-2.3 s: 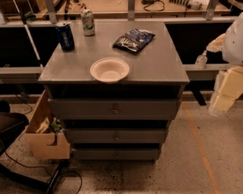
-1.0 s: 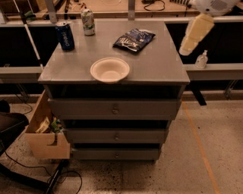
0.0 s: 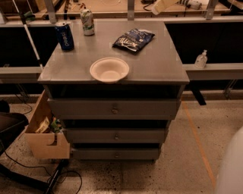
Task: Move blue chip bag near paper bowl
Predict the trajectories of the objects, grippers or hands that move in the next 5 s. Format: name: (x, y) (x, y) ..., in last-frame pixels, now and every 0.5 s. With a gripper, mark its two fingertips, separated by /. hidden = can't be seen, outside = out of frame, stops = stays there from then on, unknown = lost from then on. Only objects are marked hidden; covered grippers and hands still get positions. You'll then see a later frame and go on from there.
robot gripper: (155, 12)/(167, 0) (148, 13)/(161, 0) (138, 15)/(154, 0) (131, 16)/(147, 4) (128, 23)/(144, 11) (124, 31)/(141, 20) (123, 37)/(138, 26) (123, 38)/(134, 29) (127, 37)/(130, 32) stops

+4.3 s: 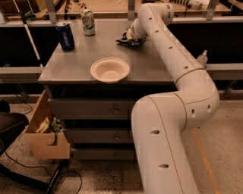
blue chip bag: (133, 37) (133, 37) (138, 29) (144, 20) (147, 12) (150, 18) (153, 24) (154, 32) (152, 45) (149, 57) (146, 61)
robot gripper: (128, 37)/(130, 33) (128, 37)/(130, 33) (134, 29)/(136, 24) (141, 17)/(142, 14) (142, 9)/(144, 6) (144, 15)/(146, 12) (147, 22)/(148, 18) (148, 31)/(149, 27) (146, 44)/(148, 40) (143, 57)/(145, 53) (140, 61)/(142, 57)

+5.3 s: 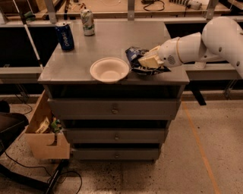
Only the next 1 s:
blue chip bag: (146, 62) (147, 68) (148, 67)
robot gripper: (139, 61)/(142, 58) (135, 69)/(144, 53) (134, 77)/(152, 45)

